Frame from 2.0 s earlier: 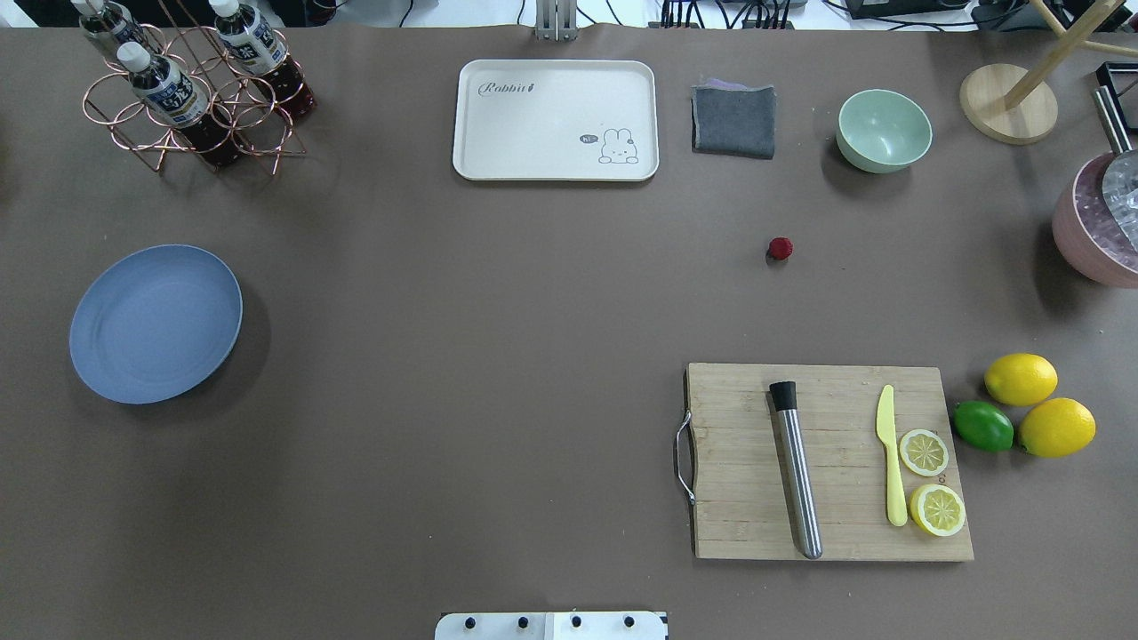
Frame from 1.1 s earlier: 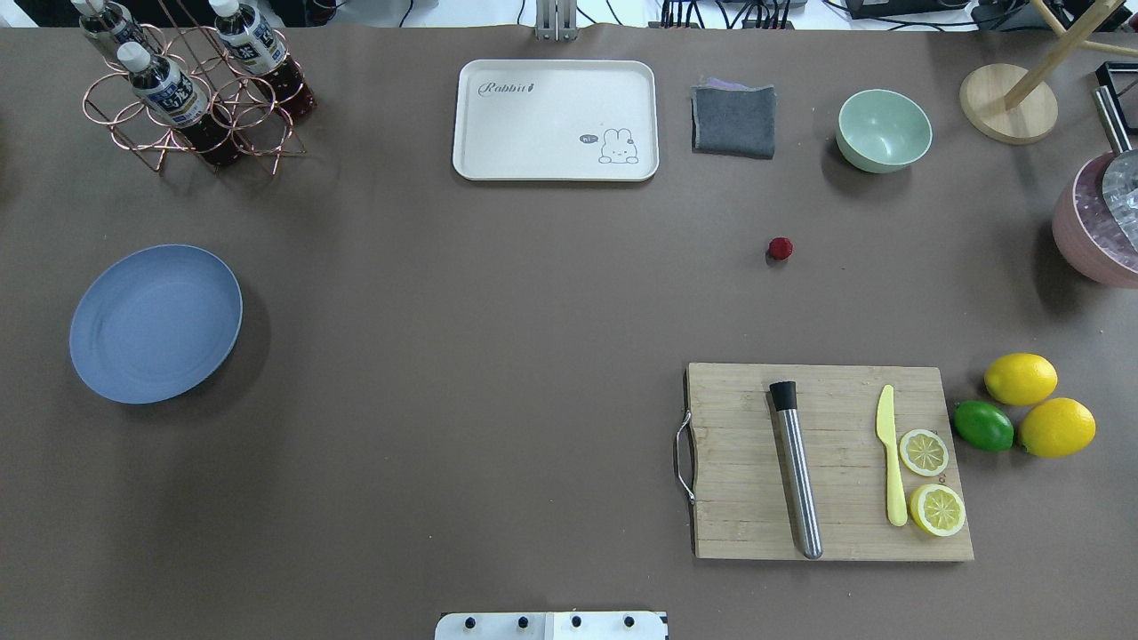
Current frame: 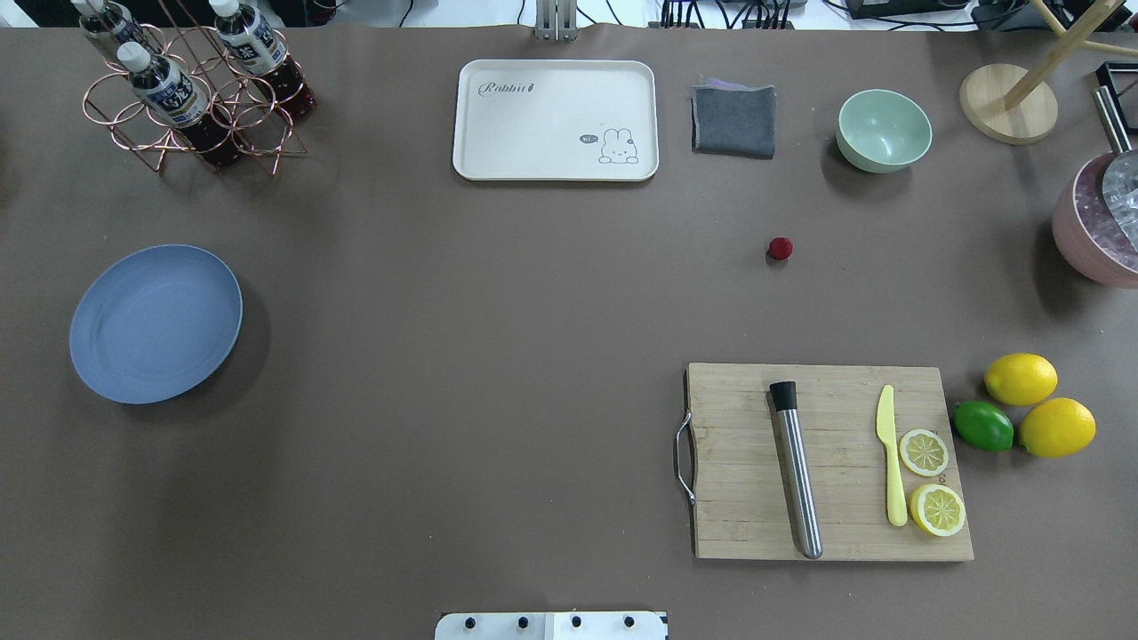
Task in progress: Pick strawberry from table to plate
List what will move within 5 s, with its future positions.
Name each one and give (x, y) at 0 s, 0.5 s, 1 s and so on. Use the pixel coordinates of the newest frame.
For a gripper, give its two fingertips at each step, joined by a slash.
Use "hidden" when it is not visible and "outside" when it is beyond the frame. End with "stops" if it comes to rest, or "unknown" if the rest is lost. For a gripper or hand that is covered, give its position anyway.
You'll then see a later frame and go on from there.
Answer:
robot's left gripper: outside outside outside outside outside outside outside outside/(14, 268) (36, 285)/(86, 294) (65, 300)/(108, 309) (92, 309)/(102, 311)
robot's right gripper: outside outside outside outside outside outside outside outside (1115, 204)/outside (1095, 205)/outside (1091, 203)/outside

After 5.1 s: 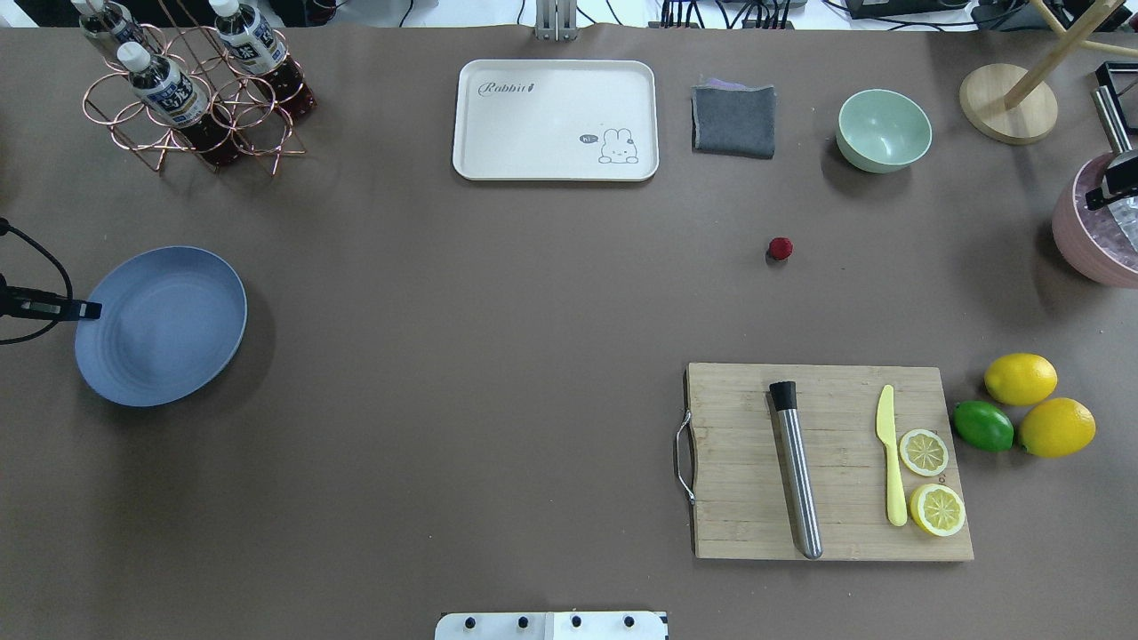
blue plate: (162, 327) (174, 335) (198, 273) (261, 230) (374, 273) (492, 325) (564, 358) (556, 361) stops
robot's left gripper: (95, 311)/(101, 313) (106, 319)/(108, 319) (126, 264)/(128, 264) (182, 224)/(184, 224) (343, 267)/(345, 267) (456, 327)/(458, 327) (480, 360)/(483, 359) (471, 361)/(474, 360) (443, 343)/(486, 336) (414, 315)/(473, 307) (388, 283)/(449, 279)
robot's right gripper: (1091, 203)/outside (1083, 194)/outside (1025, 193)/(1084, 189) (925, 188)/(985, 186) (863, 193)/(924, 193) (824, 210)/(885, 213) (800, 229)/(861, 232) (789, 240)/(849, 242) (775, 245)/(835, 245) (756, 236)/(815, 235) (749, 243)/(807, 241)

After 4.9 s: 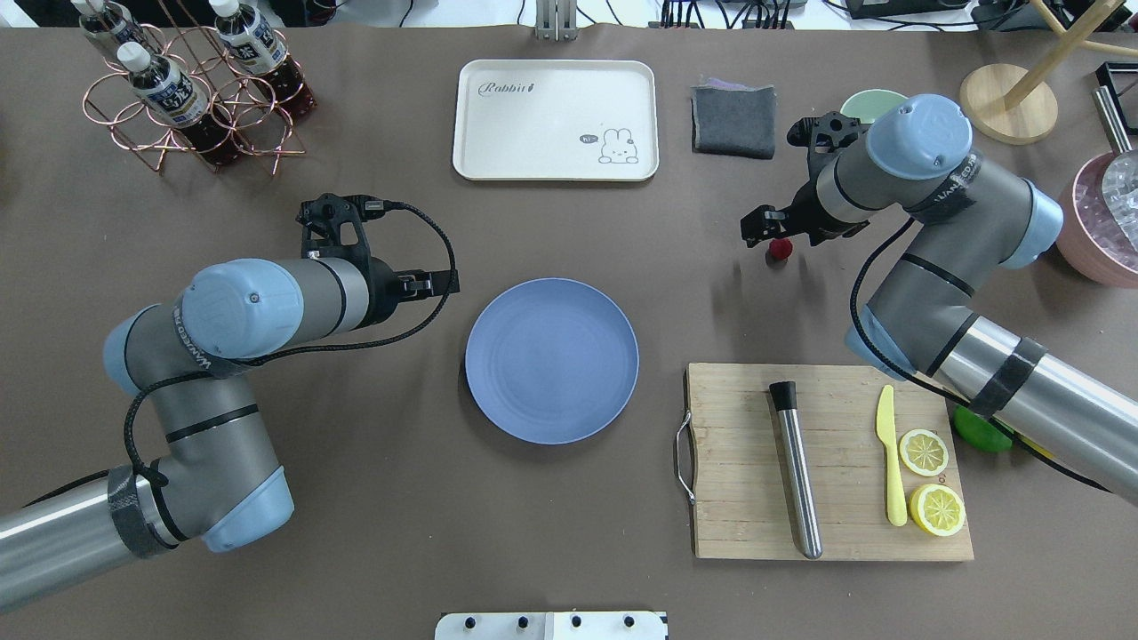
red strawberry: (779, 249) (780, 231) (780, 213) (756, 204) (696, 238) hidden hidden hidden hidden hidden (546, 359)
robot's left gripper: (390, 286)/(451, 281) (385, 275)/(446, 272) (382, 271)/(444, 268) (345, 228)/(409, 228) (245, 187)/(310, 194) (108, 180)/(176, 195) (20, 202)/(87, 220) (12, 209)/(78, 227) (14, 207)/(81, 226) (15, 208)/(82, 226) outside/(60, 237)
robot's right gripper: (750, 241)/(807, 239) (753, 248)/(796, 246) (765, 227)/(785, 226) (754, 189)/(774, 190) (685, 237)/(706, 236) (593, 324)/(616, 322) (542, 384)/(565, 382) (550, 364)/(572, 362) (535, 357)/(565, 355) (518, 315)/(589, 316) (687, 230)/(764, 231)

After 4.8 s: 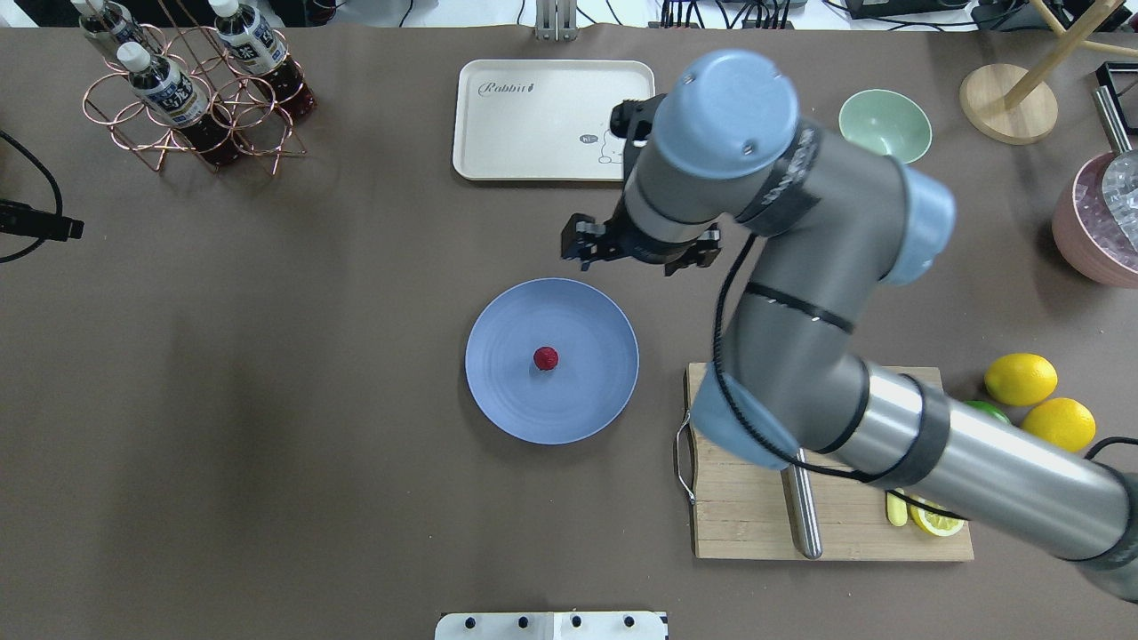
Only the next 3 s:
robot's left gripper: (9, 212)/(76, 230) outside outside outside stops
robot's right gripper: (586, 265)/(663, 269) (818, 207)/(894, 200) (1044, 203)/(1119, 190) outside outside outside outside

